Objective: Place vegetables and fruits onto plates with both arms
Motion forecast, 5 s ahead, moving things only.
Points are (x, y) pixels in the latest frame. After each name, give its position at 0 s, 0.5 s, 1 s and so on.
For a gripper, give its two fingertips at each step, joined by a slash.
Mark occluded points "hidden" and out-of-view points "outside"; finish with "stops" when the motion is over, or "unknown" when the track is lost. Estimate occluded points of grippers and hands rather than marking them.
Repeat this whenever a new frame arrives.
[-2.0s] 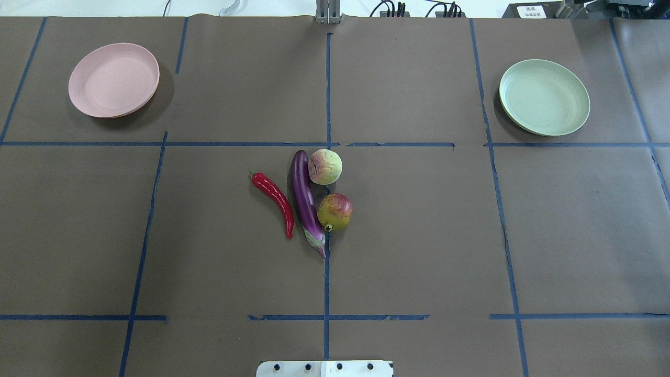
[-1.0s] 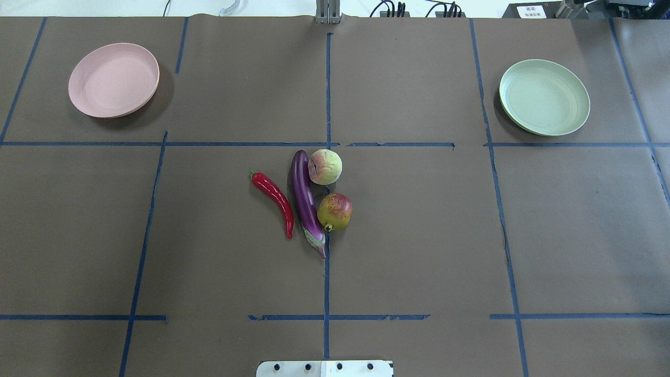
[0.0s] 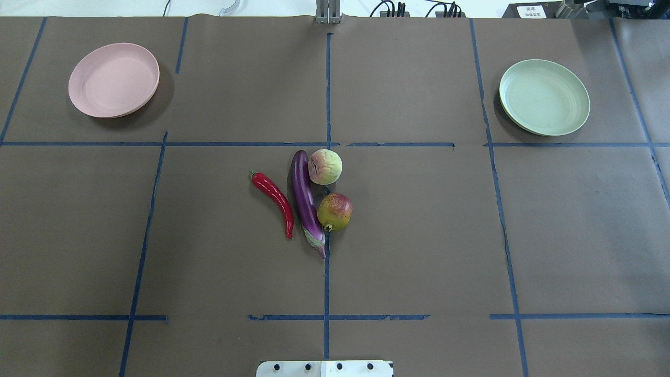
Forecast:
pale green-pink peach: (325, 167) (325, 167) (325, 167) (325, 167) (325, 167) (325, 167) (325, 167) (325, 168) (327, 168) (364, 131) (453, 82)
robot's right gripper: outside outside outside (539, 153)/(576, 149) (405, 144)/(444, 144) (331, 136)/(370, 139) (314, 150)/(352, 151) (312, 162)/(348, 162) (315, 164)/(344, 164) (338, 125)/(366, 128) (438, 74)/(466, 78)

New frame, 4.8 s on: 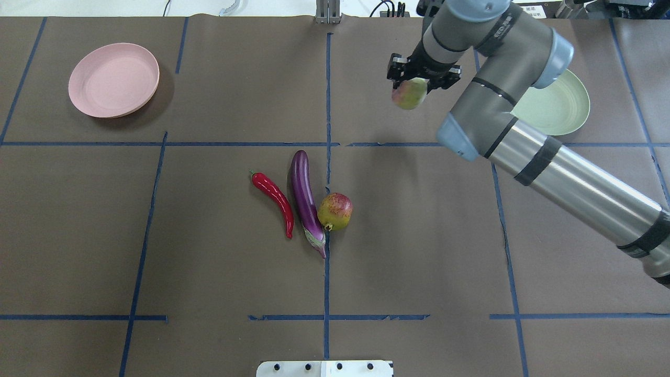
pale green-pink peach: (409, 92) (526, 68) (553, 88) (549, 96) stops
robot's left gripper: outside outside outside outside outside outside (64, 175)/(107, 163) (187, 181)/(224, 161) (235, 187)/(264, 162) (249, 195)/(274, 171) (256, 191)/(268, 179)
robot's right gripper: (398, 87)/(425, 92) (515, 63)/(543, 66) (539, 84)/(567, 86) (533, 86)/(567, 88) (532, 81)/(570, 83) (538, 91)/(576, 92) (546, 106)/(584, 108) (543, 119)/(581, 125) (534, 128)/(571, 135) stops

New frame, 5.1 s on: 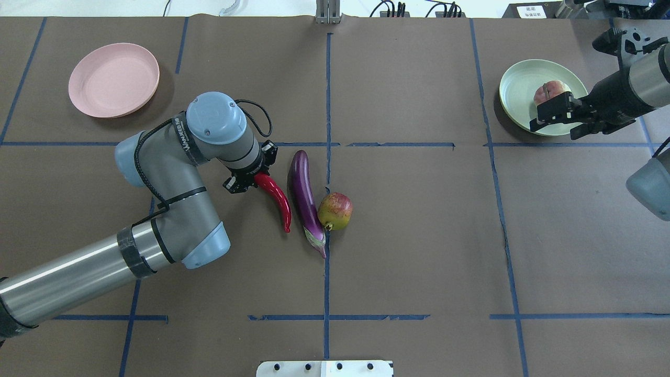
red chili pepper: (275, 197) (214, 119) (122, 68) (118, 66) (125, 71) (118, 82) stops
red-green pomegranate: (335, 212) (335, 212) (335, 212) (335, 212) (335, 212) (335, 212) (335, 212) (335, 212) (351, 195) (392, 151) (468, 96)
robot's left gripper: (255, 183)/(265, 172) (197, 107)/(208, 96) (104, 55)/(115, 45) (95, 58)/(112, 44) (100, 52)/(126, 27) (126, 65)/(151, 33) (146, 79)/(171, 47) (162, 91)/(187, 59) (212, 127)/(239, 97) (264, 171)/(295, 148) (277, 199)/(314, 187)
robot's right gripper: (531, 128)/(568, 135) (530, 128)/(568, 135) (525, 132)/(563, 139) (511, 138)/(549, 146) (420, 155)/(459, 168) (348, 177)/(388, 193) (324, 189)/(361, 204) (321, 203)/(357, 216) (322, 203)/(352, 214) (372, 148)/(402, 160) (454, 88)/(485, 97)

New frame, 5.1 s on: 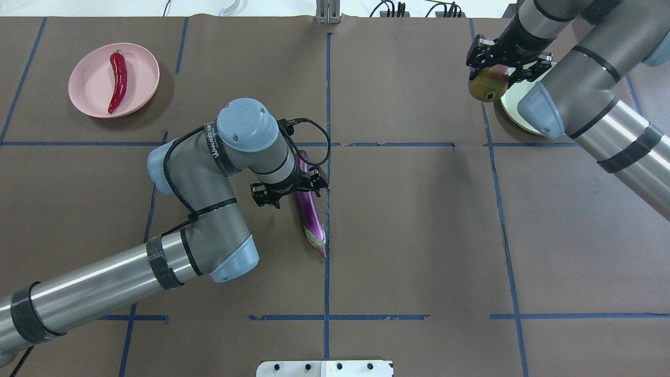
red chili pepper: (118, 82) (118, 82) (118, 82) (118, 82) hidden (118, 82) (114, 79) (108, 75) stops
red-green pomegranate: (488, 83) (529, 75) (531, 84) (533, 93) (529, 101) stops
purple eggplant: (307, 203) (306, 198) (297, 160) (287, 121) (220, 76) (162, 64) (141, 68) (129, 71) (122, 73) stops
robot's left gripper: (280, 204)/(317, 194) (294, 205)/(325, 198) (297, 173)/(312, 169) (280, 126)/(295, 121) (219, 75)/(232, 69) (151, 62)/(163, 56) (123, 72)/(136, 68) (112, 80)/(139, 74) (100, 64)/(135, 53) (74, 71)/(110, 59) (5, 97)/(43, 92)
robot's right gripper: (471, 80)/(501, 87) (513, 73)/(544, 77) (512, 75)/(541, 79) (518, 90)/(546, 94) (518, 89)/(555, 93) (513, 79)/(551, 86) (510, 77)/(548, 87) (507, 75)/(544, 86) (505, 73)/(545, 85) (536, 71)/(579, 85) (604, 89)/(648, 98)

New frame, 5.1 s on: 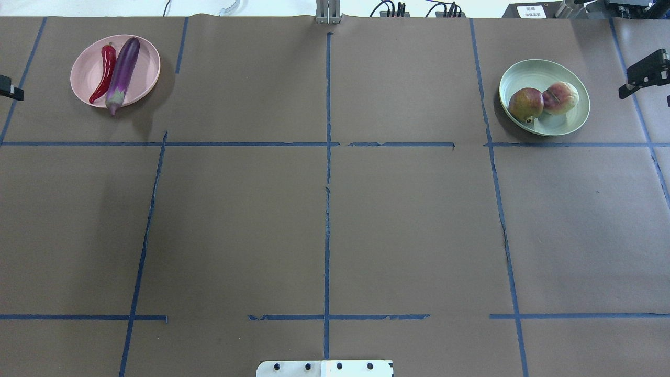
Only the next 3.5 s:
robot's left gripper: outside/(19, 97) outside outside outside outside outside outside outside
robot's right gripper: (622, 97)/(667, 104) outside outside outside outside outside outside outside

